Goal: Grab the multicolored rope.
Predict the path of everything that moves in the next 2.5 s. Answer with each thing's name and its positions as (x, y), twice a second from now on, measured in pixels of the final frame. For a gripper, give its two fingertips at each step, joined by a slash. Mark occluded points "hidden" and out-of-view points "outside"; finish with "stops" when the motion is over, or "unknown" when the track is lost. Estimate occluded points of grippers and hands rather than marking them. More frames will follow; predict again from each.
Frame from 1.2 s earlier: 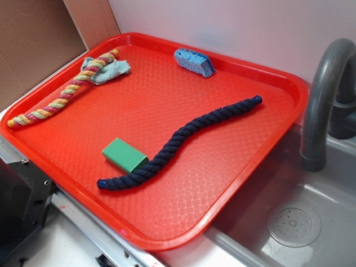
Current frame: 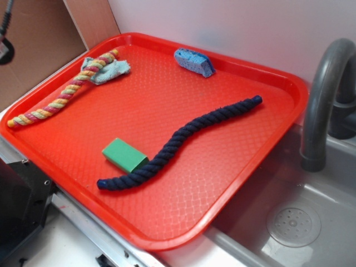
multicolored rope: (66, 92) (66, 92) (66, 92) (66, 92) (67, 92) (58, 77)
robot's right gripper: outside/(7, 49) (13, 57)/(38, 67) (42, 73)/(64, 84) (64, 89)/(82, 99) (70, 88)/(83, 95) (68, 76)/(76, 81)

